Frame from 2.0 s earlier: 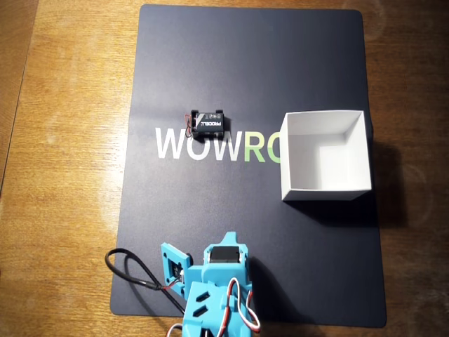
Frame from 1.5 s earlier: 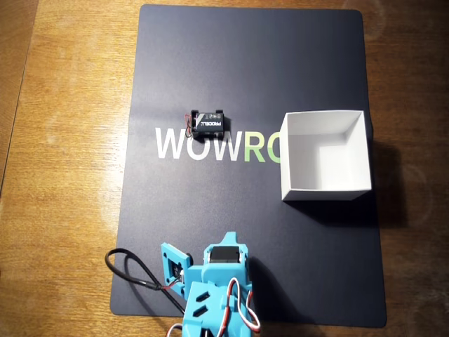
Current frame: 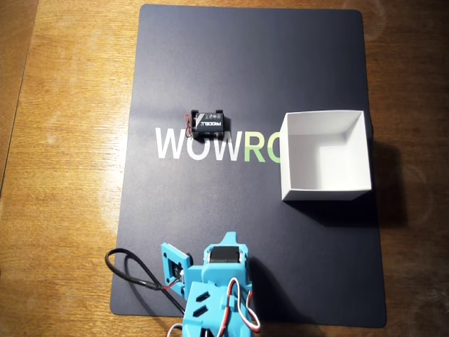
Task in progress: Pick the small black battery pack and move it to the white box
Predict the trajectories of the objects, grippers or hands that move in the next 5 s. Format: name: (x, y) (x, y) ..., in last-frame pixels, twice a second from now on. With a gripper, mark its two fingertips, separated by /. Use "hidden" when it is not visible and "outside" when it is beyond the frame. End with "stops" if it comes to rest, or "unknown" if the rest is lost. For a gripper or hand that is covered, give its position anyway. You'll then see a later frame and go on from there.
blue robot gripper: (231, 232)/(231, 237) (231, 232)/(231, 237) (230, 231)/(230, 236) (225, 213)/(225, 222) (211, 155)/(213, 182) (204, 121)/(207, 158) (203, 104)/(207, 146) (206, 102)/(209, 143) (205, 103)/(208, 143) (203, 104)/(207, 142) (201, 105)/(205, 141)

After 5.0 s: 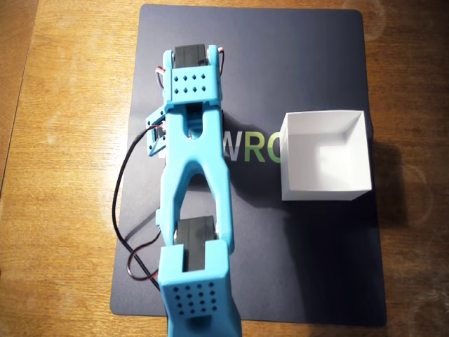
small black battery pack: (207, 124) hidden hidden (207, 125) (206, 126) (206, 128) (206, 130) (205, 132) stops
blue robot gripper: (201, 105)/(205, 141) (203, 106)/(207, 141) (203, 107)/(208, 141) (199, 110)/(202, 141) (197, 113)/(200, 141) (197, 115)/(200, 142) (197, 118)/(200, 144) stops

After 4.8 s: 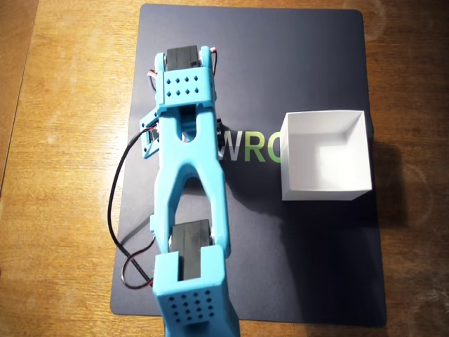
small black battery pack: (205, 133) (207, 135) (209, 136) (212, 137) (213, 124) hidden hidden hidden hidden hidden hidden
blue robot gripper: (196, 118)/(200, 146) (199, 121)/(204, 147) (203, 124)/(208, 149) (205, 125)/(210, 149) (207, 112)/(211, 138) (241, 89)/(242, 118) (294, 93)/(290, 122) (333, 117)/(325, 144) (320, 137)/(315, 163) (312, 147)/(309, 173) (308, 147)/(305, 175)

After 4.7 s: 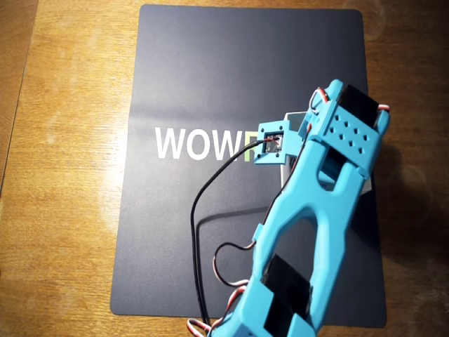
blue robot gripper: (310, 150)/(307, 176) (306, 145)/(304, 174) (302, 140)/(300, 173) (276, 124)/(276, 159) (234, 109)/(237, 145) (210, 123)/(212, 158) (216, 165)/(215, 192) (217, 199)/(217, 206) (216, 206)/(216, 211) (216, 214)/(216, 220) (216, 223)/(216, 228)

